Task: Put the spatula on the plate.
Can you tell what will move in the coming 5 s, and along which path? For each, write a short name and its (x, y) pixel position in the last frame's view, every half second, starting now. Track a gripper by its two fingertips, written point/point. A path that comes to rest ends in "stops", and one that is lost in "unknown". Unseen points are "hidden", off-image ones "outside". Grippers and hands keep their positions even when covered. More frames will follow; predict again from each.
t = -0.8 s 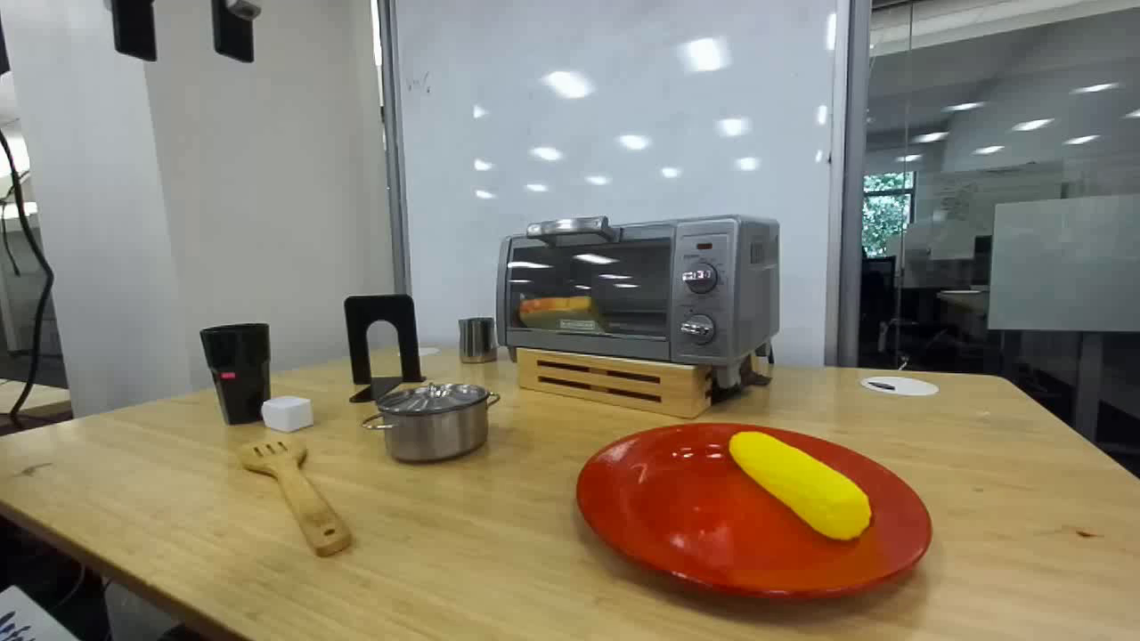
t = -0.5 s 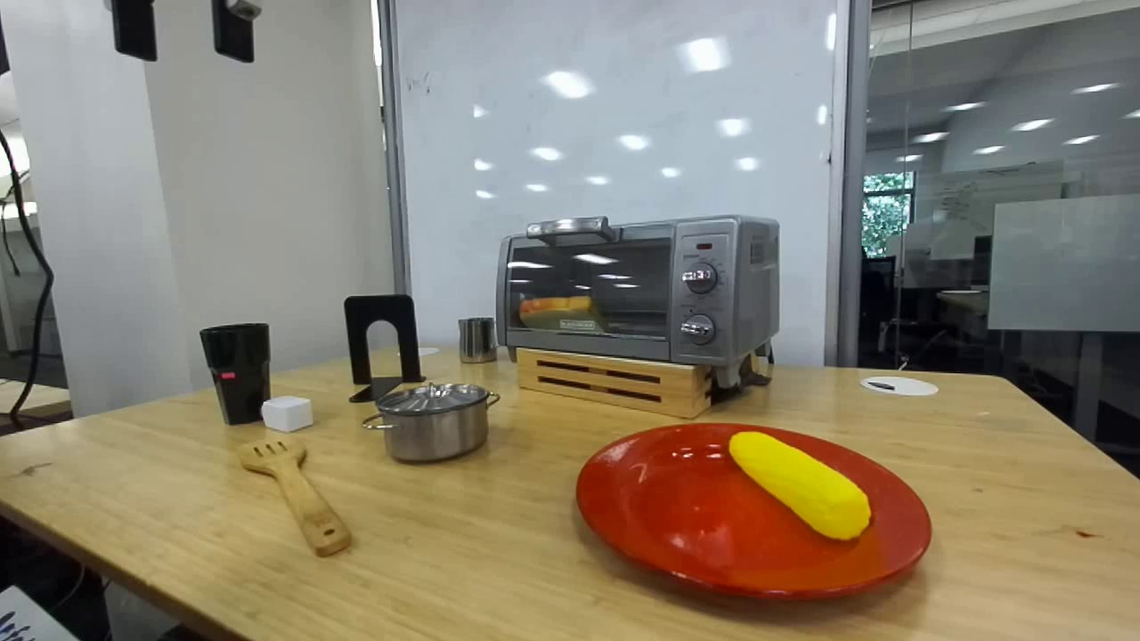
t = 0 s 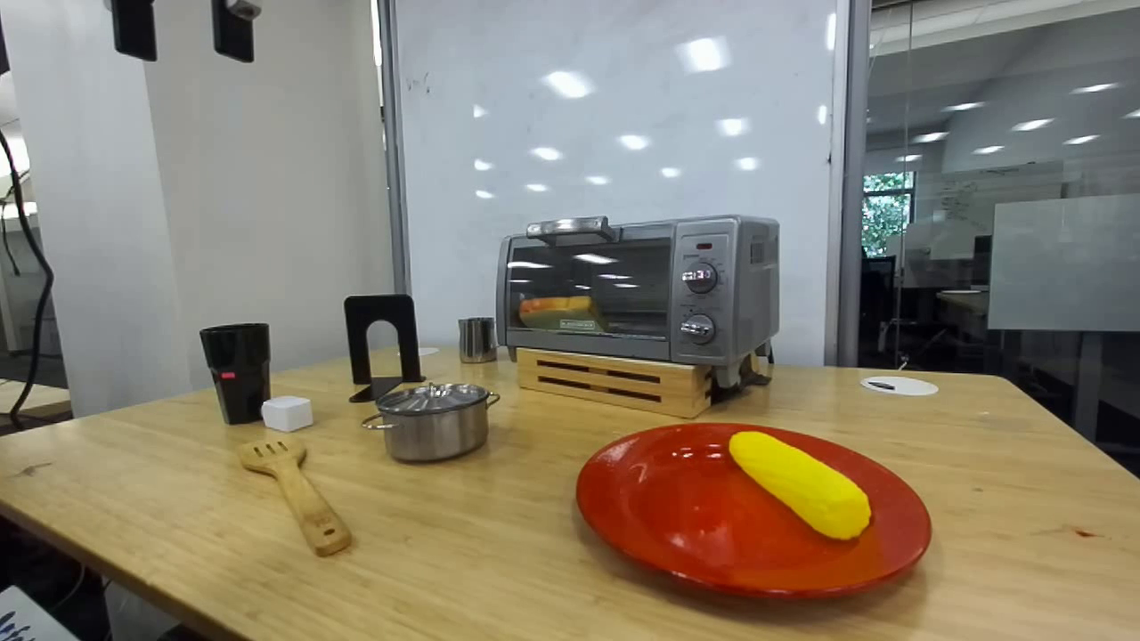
wooden slotted spatula: (297, 491) (297, 491) (297, 491) (297, 491) (297, 491) (297, 491) (297, 491) (297, 491) (300, 491) (301, 482) (305, 425)
gripper: (240, 57)/(149, 58) (240, 104)/(148, 91) (322, 279)/(215, 257) (359, 396)/(248, 400) (339, 438)/(220, 447) (341, 434)/(222, 445) (345, 433)/(230, 457) (351, 459)/(243, 495) (340, 491)/(276, 517) (319, 499)/(288, 511) (308, 448)/(277, 455)

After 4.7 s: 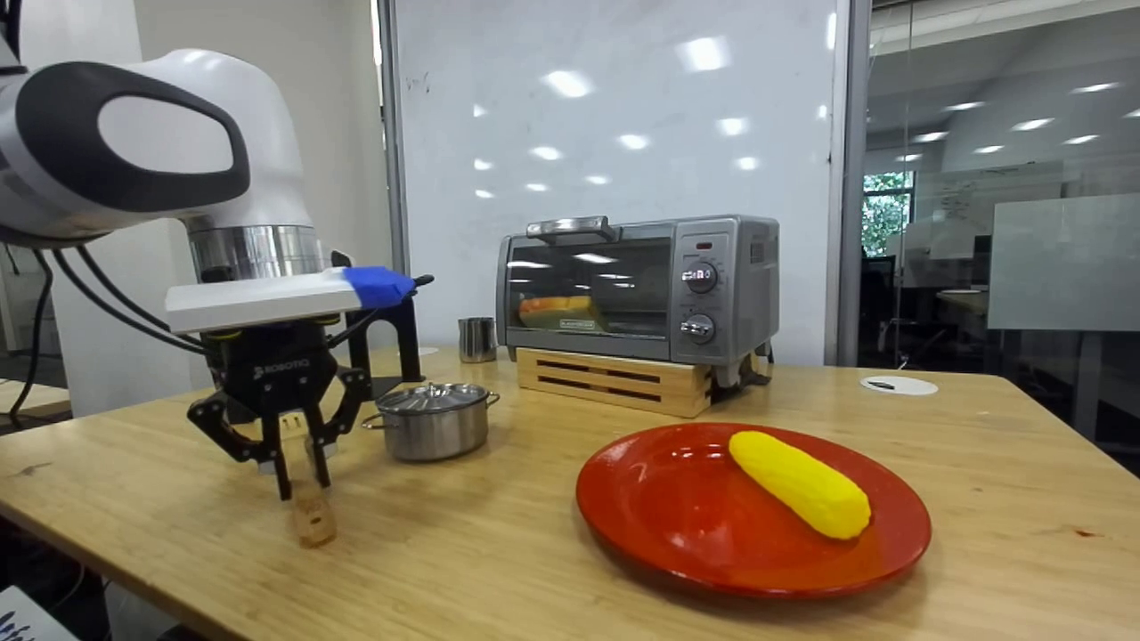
wooden slotted spatula: (301, 475) (309, 380) (317, 285) (395, 276) (515, 326) (537, 374) (534, 405) (528, 438) (536, 481) (539, 492) (540, 493)
gripper: (319, 486)/(289, 496) (301, 399)/(271, 404) (313, 306)/(287, 308) (381, 295)/(360, 293) (475, 362)/(461, 354) (496, 420)/(494, 405) (443, 437)/(447, 422) (446, 459)/(455, 445) (445, 506)/(455, 491) (447, 514)/(454, 500) (459, 485)/(464, 458)

